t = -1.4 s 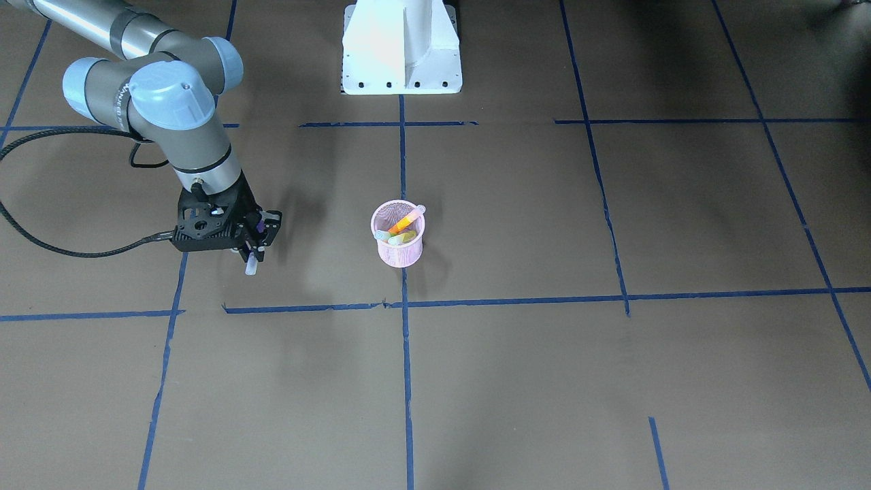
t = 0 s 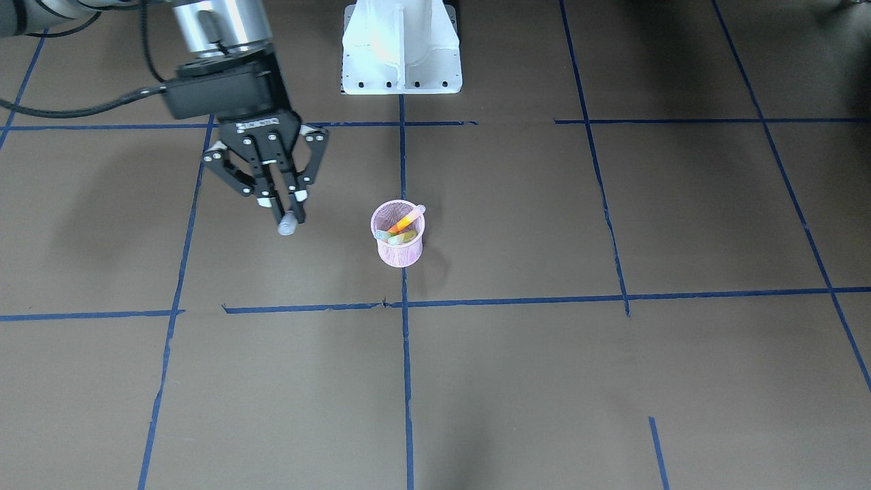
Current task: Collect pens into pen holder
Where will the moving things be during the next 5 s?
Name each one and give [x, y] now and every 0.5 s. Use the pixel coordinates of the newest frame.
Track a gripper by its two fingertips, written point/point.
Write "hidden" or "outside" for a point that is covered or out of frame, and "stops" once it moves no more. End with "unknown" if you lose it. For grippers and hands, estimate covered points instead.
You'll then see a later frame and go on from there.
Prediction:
purple highlighter pen: [287, 211] [329, 220] [371, 230] [401, 235] stops
robot's right gripper: [301, 221]/[287, 224] [375, 229]/[362, 231] [412, 248]/[401, 250] [408, 243]/[398, 245] [404, 234]/[393, 236] [414, 222]/[382, 228] [401, 203]/[343, 213] [282, 227]/[218, 237] [119, 240]/[52, 255] outside outside

